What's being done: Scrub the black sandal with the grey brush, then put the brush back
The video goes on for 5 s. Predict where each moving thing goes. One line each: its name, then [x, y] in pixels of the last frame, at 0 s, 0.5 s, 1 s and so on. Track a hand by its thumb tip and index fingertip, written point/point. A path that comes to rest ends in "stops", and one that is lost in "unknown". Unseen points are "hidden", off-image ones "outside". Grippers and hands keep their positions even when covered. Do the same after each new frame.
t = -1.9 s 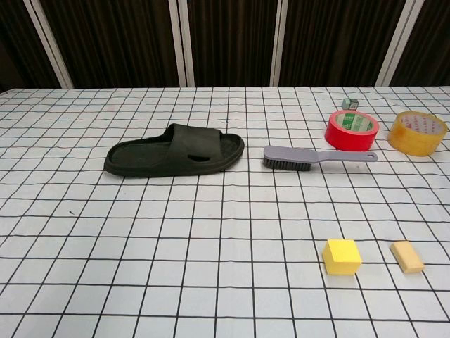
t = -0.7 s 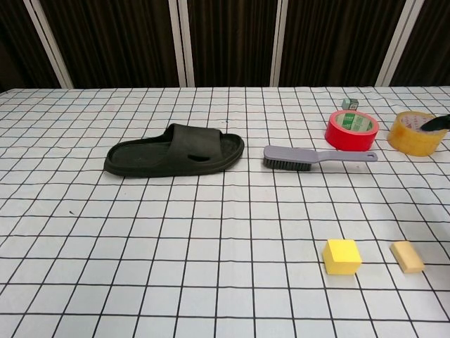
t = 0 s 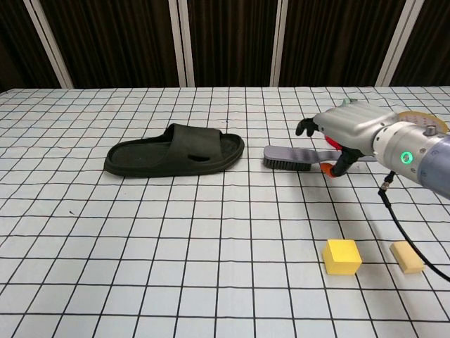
grey brush: [315, 157] [315, 157] [315, 157] [314, 158] [314, 158] [313, 156] [311, 147] [298, 132] [270, 120] [236, 127] [225, 125]
left robot hand: outside outside outside outside outside outside outside [38, 174]/[77, 123] [63, 181]/[100, 136] [64, 185]/[95, 146] [77, 181]/[109, 142]
right robot hand: [321, 165]/[297, 134] [294, 163]/[276, 138] [290, 164]/[273, 140] [292, 166]/[278, 146] [292, 165]/[281, 149] [291, 165]/[280, 148] [288, 156]/[278, 139] [275, 141]/[265, 123] [247, 128]/[237, 111] [213, 135]/[204, 118] [202, 132]/[193, 115]

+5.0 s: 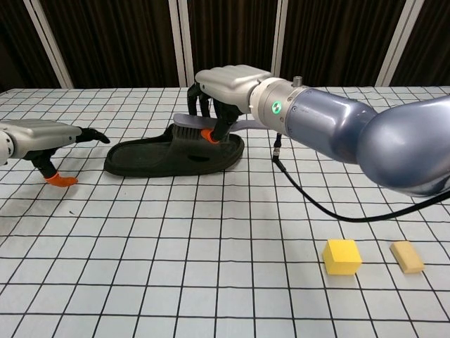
grey brush: [225, 125] [233, 119] [227, 115] [213, 120] [190, 133] [190, 131] [205, 131] [227, 130] [197, 131] [217, 133] [241, 126]
black sandal: [175, 153] [175, 153] [175, 148] [175, 145] [173, 149] [171, 149] [169, 149] stops
left robot hand: [77, 181]/[109, 142] [86, 182]/[121, 142] [92, 186]/[124, 148] [96, 187]/[126, 152] [92, 189]/[124, 153] [90, 190]/[121, 153] [88, 190]/[119, 152] [88, 189]/[118, 151] [88, 189]/[119, 152] [86, 189]/[117, 152] [85, 193]/[118, 153]
right robot hand: [202, 132]/[193, 115] [211, 126]/[202, 109] [205, 120]/[197, 102] [190, 121]/[184, 103] [168, 136]/[162, 118] [167, 135]/[161, 117] [182, 135]/[176, 118] [205, 134]/[199, 118] [176, 137]/[170, 119] [195, 138]/[190, 121] [220, 131]/[214, 114]

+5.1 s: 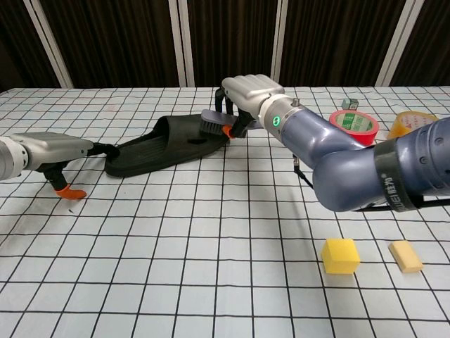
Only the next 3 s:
grey brush: [246, 124] [263, 102] [369, 123] [393, 162] [391, 180] stops
left robot hand: [85, 194]/[119, 153] [86, 183]/[122, 116] outside outside outside outside outside
right robot hand: [224, 129]/[219, 112] [241, 107]/[235, 88] [340, 129]/[332, 107] [365, 168]/[356, 148] [365, 189]/[352, 163] [375, 193]/[344, 141] [405, 163]/[372, 97]

